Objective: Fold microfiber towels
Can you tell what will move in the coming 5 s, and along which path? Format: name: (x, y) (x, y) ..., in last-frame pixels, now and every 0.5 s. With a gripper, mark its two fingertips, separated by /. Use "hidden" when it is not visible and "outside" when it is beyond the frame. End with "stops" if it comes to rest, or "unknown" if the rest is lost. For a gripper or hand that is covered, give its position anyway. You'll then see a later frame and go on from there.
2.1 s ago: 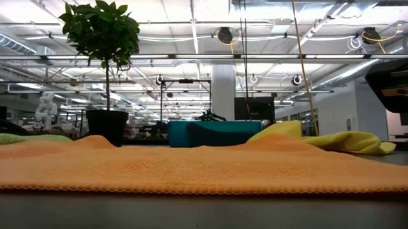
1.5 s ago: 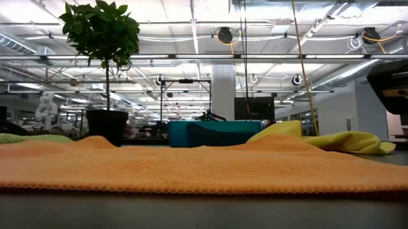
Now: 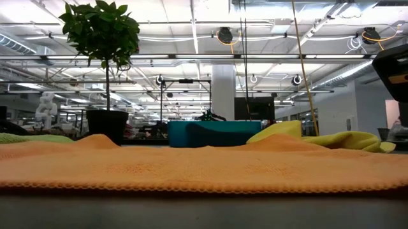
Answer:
orange microfiber towel: (201, 167) (206, 163) (236, 140) (207, 100) (201, 101) (208, 124) (206, 128) (204, 130) (209, 139) (203, 148) (202, 151)
left gripper: outside outside outside outside outside outside (11, 13)/(15, 10) (36, 46)/(40, 43) (77, 102)/(80, 98) (90, 126)/(93, 122) (96, 110)/(100, 105)
right gripper: outside outside outside (379, 6)/(377, 1) (379, 32)/(377, 25) (376, 69)/(374, 61) (383, 66)/(380, 58) (366, 67)/(364, 61) (329, 93)/(327, 88) (323, 134)/(321, 129) (319, 123)/(317, 119)

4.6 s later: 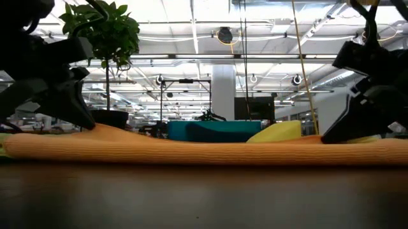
orange microfiber towel: (201, 150) (202, 151) (204, 152) (205, 153) (205, 153) (205, 153) (209, 151) (212, 149) (212, 149) (215, 150) (208, 146)
left gripper: (91, 129)/(94, 125) (97, 105)/(101, 101) (103, 81)/(108, 76) (110, 57)/(115, 51) (93, 66)/(102, 54) (69, 123)/(85, 116) (65, 129)/(83, 127) (51, 124)/(72, 122) (32, 138)/(60, 127) (40, 162)/(71, 143) (47, 144)/(68, 129)
right gripper: (323, 142)/(321, 138) (318, 119)/(316, 114) (313, 95)/(311, 90) (308, 71)/(305, 66) (342, 86)/(315, 69) (329, 138)/(319, 131) (322, 150)/(318, 146) stops

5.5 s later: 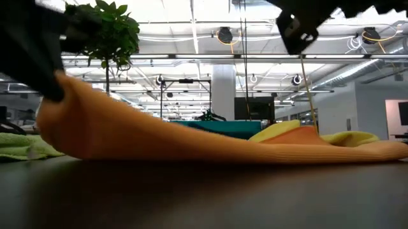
orange microfiber towel: (182, 134) (178, 130) (175, 126) (172, 122) (171, 119) (174, 110) (178, 95) (178, 97) (180, 99) (182, 99) (194, 83)
left gripper: (59, 101)/(64, 89) (60, 87)/(66, 77) (61, 74)/(67, 66) (62, 61)/(68, 54) (64, 58)/(70, 50) (61, 60)/(71, 46) (54, 67)/(73, 41) outside (57, 155)/(75, 124) (68, 142)/(73, 133) (36, 8)/(43, 4)
right gripper: outside outside outside (69, 59)/(83, 39) (75, 61)/(76, 48) (95, 39)/(92, 32) (124, 0)/(121, 0) (117, 3)/(115, 0) (114, 7)/(112, 1) (115, 9)/(112, 3) outside

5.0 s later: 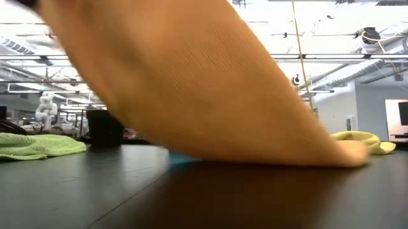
orange microfiber towel: (194, 83) (113, 66) (119, 66) (111, 65) (98, 64) (142, 66) (177, 61) (173, 60) (170, 66) (147, 94) (105, 137)

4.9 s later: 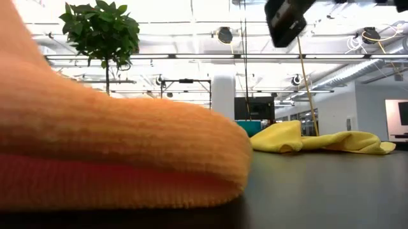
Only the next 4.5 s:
orange microfiber towel: (105, 141) (110, 127) (129, 140) (133, 140) (137, 140) (142, 139) (142, 139) (143, 140) (145, 140) (150, 138)
left gripper: outside outside (95, 85)/(101, 84) (110, 79)/(117, 77) (105, 85)/(111, 84) (100, 96)/(107, 95) (101, 95)/(107, 94) (102, 95)/(109, 94) (104, 96)/(110, 94) (105, 101)/(112, 99)
right gripper: outside outside outside (103, 58)/(103, 52) (114, 127)/(111, 120) (148, 96)/(145, 90) (112, 72)/(111, 65) (95, 141)/(92, 134) (95, 152)/(95, 147) (103, 146)/(100, 139)

